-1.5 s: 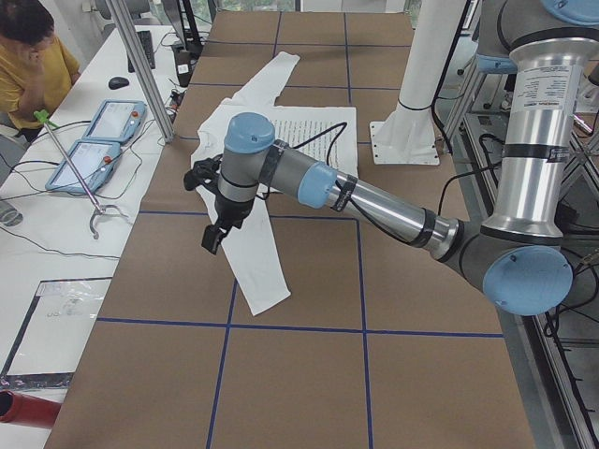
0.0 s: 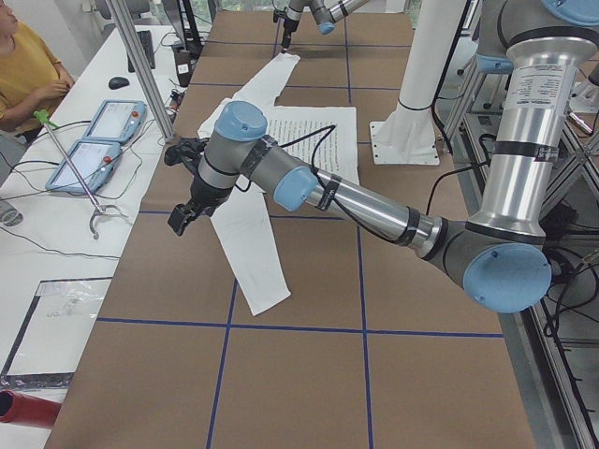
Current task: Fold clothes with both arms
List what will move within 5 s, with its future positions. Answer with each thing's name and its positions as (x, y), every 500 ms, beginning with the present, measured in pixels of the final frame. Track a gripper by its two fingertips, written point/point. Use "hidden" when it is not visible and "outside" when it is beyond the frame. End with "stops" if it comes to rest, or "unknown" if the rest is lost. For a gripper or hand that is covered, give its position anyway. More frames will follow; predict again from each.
robot's left gripper: (178, 233)/(207, 216) (178, 232)/(207, 215) (178, 232)/(207, 215) (179, 233)/(207, 216) (179, 236)/(207, 218) (181, 242)/(209, 224) (185, 249)/(212, 230) (189, 254)/(216, 234) (190, 253)/(216, 233) (214, 264)/(235, 243) (244, 289)/(260, 266)
robot's right gripper: (283, 55)/(283, 48) (284, 57)/(284, 52) (283, 55)/(283, 55) (274, 43)/(274, 43) (259, 34)/(259, 34) (247, 56)/(247, 56) (230, 102)/(230, 101) (235, 126)/(237, 122) (233, 129)/(240, 117) (226, 97)/(233, 84) (230, 51)/(231, 40)

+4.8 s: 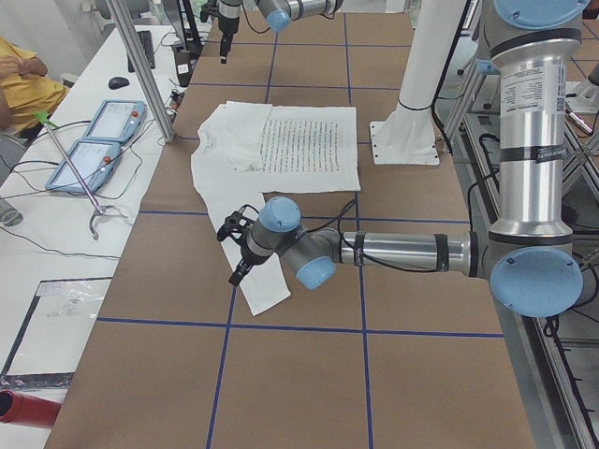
white long-sleeved shirt: (268, 170) (268, 170) (268, 170) (268, 170) (268, 170) (268, 170) (268, 164) (269, 158) (273, 153) stops
robot's left gripper: (235, 281)/(252, 258) (257, 293)/(273, 273) (270, 297)/(285, 279) (279, 302)/(293, 287) (282, 299)/(290, 291) (282, 283)/(283, 282) (242, 237)/(242, 237) (218, 160)/(219, 159) (243, 106)/(243, 106) (277, 97)/(277, 96) (284, 108)/(288, 93)
robot's right gripper: (225, 64)/(228, 52) (238, 41)/(238, 31) (242, 40)/(242, 30) (245, 39)/(245, 29) stops

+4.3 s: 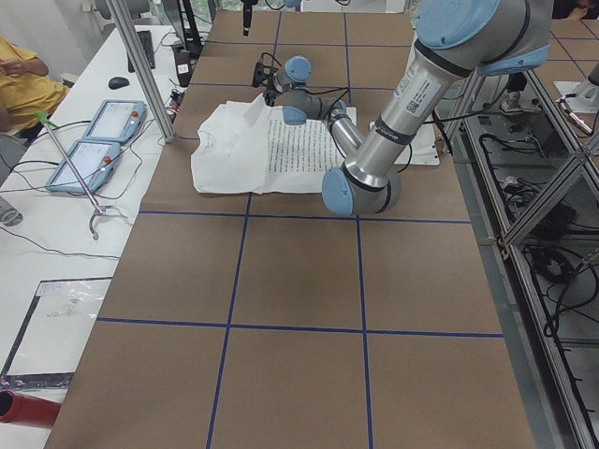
robot's left gripper: (265, 97)/(265, 96) (283, 105)/(285, 96) (281, 111)/(289, 94) (288, 138)/(297, 120) (309, 172)/(314, 153) (338, 187)/(339, 169) (356, 191)/(356, 182) (358, 193)/(358, 184) (357, 186)/(357, 186) (355, 179)/(355, 179) (355, 176)/(355, 176)
robot's right gripper: (246, 37)/(246, 28) (247, 38)/(247, 29) (249, 49)/(250, 40) (276, 68)/(278, 59) (318, 78)/(320, 69) (331, 85)/(332, 75) (332, 86)/(333, 77) (333, 87)/(333, 77) (334, 89)/(335, 79) (343, 102)/(344, 93) (345, 111)/(345, 104)

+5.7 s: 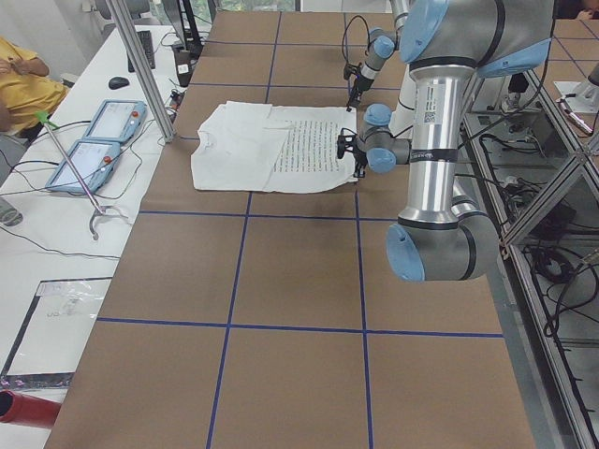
white long-sleeved shirt: (274, 149) (274, 149) (274, 149) (276, 146) (279, 141) (281, 136) (274, 138) (268, 140) stops
robot's left gripper: (355, 176)/(355, 176) (355, 176)/(355, 176) (355, 175)/(355, 175) (355, 165)/(355, 165) (364, 128)/(364, 128) (334, 115)/(334, 114) (282, 120)/(282, 119) (251, 137)/(251, 136) (234, 156)/(234, 156) (234, 160)/(234, 160) (257, 169)/(263, 153)
robot's right gripper: (348, 112)/(348, 108) (349, 112)/(349, 108) (350, 112)/(350, 109) (353, 102)/(353, 102) (363, 64)/(363, 63) (343, 53)/(343, 53) (304, 52)/(304, 51) (271, 63)/(271, 63) (256, 79)/(256, 79) (254, 83)/(255, 82) (255, 87)/(258, 76)

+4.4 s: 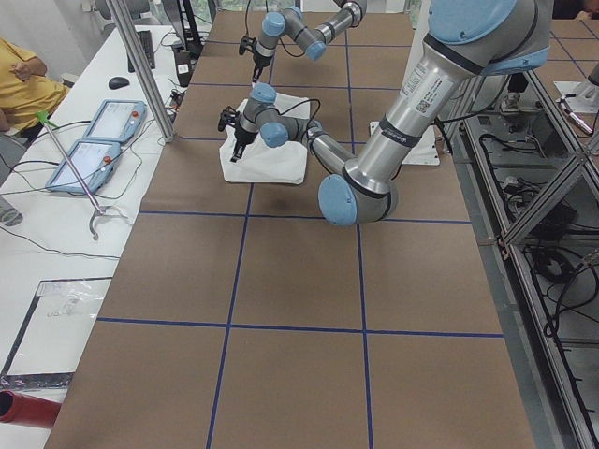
white long-sleeved shirt: (267, 140) (267, 140) (267, 140) (266, 141) (266, 141) (260, 155) (251, 169) (242, 174) (233, 180) stops
robot's left gripper: (234, 161)/(234, 161) (250, 166)/(256, 152) (287, 181)/(291, 163) (295, 184)/(298, 168) (295, 176)/(295, 175) (266, 194)/(267, 194) (202, 214)/(202, 213) (172, 203)/(175, 201) (175, 201)/(186, 188) (180, 202)/(192, 186) (182, 205)/(194, 189)
robot's right gripper: (255, 83)/(255, 82) (255, 87)/(257, 78) (255, 87)/(259, 74) (255, 87)/(259, 73) (255, 87)/(259, 73) (255, 87)/(259, 74) (256, 87)/(259, 74) (257, 88)/(260, 75) (247, 107)/(253, 96) (237, 133)/(243, 126) (238, 141)/(244, 135)

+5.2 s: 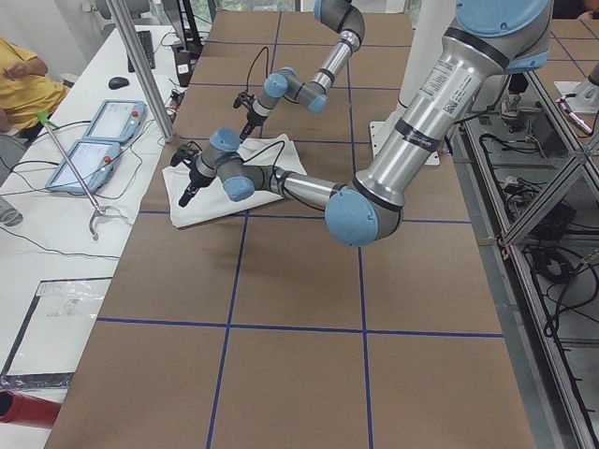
white long-sleeved shirt: (233, 180) (233, 180) (234, 179) (247, 166) (260, 154) (265, 149) (265, 149) (265, 150) (265, 150) (266, 148) (268, 145)
robot's right gripper: (240, 143)/(245, 136) (243, 145)/(247, 139) (245, 141)/(245, 141) (254, 128)/(255, 128) (283, 114)/(283, 113) (293, 114)/(294, 111) (273, 121)/(277, 111) (263, 139)/(268, 126) (267, 139)/(268, 133) (268, 135)/(268, 135) (273, 124)/(273, 124)

